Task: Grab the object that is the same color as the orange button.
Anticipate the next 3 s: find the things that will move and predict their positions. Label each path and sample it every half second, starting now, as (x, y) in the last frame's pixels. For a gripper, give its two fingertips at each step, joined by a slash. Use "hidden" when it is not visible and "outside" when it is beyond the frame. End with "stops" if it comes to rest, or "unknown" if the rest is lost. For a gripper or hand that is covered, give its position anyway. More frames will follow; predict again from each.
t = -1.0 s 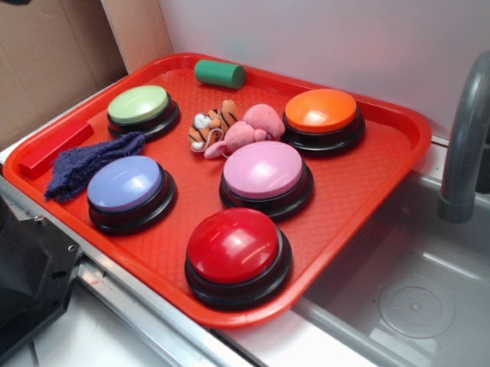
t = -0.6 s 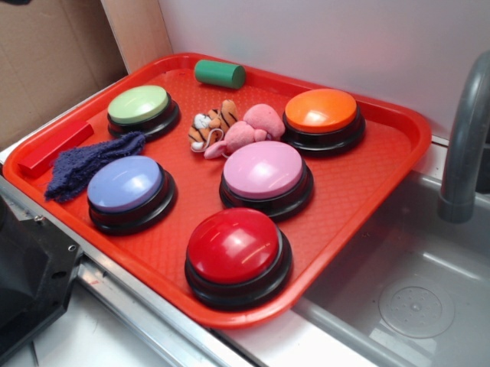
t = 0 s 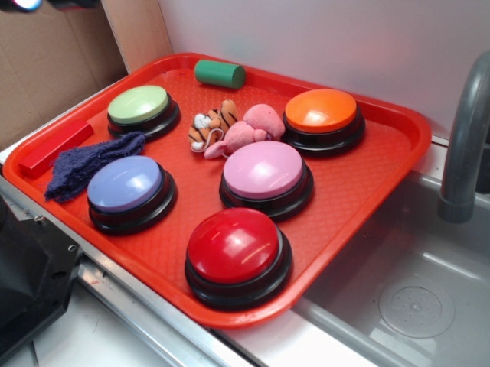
orange striped plush tiger: (212, 126) (212, 126) (212, 126) (209, 126) (206, 125) (188, 103) (160, 66)
robot's right gripper: (44, 15)/(93, 10) (116, 54)/(170, 47) (160, 97)/(212, 87) (186, 132)/(237, 127) (201, 144)/(247, 140) (201, 145)/(238, 139) (162, 84)/(198, 86)

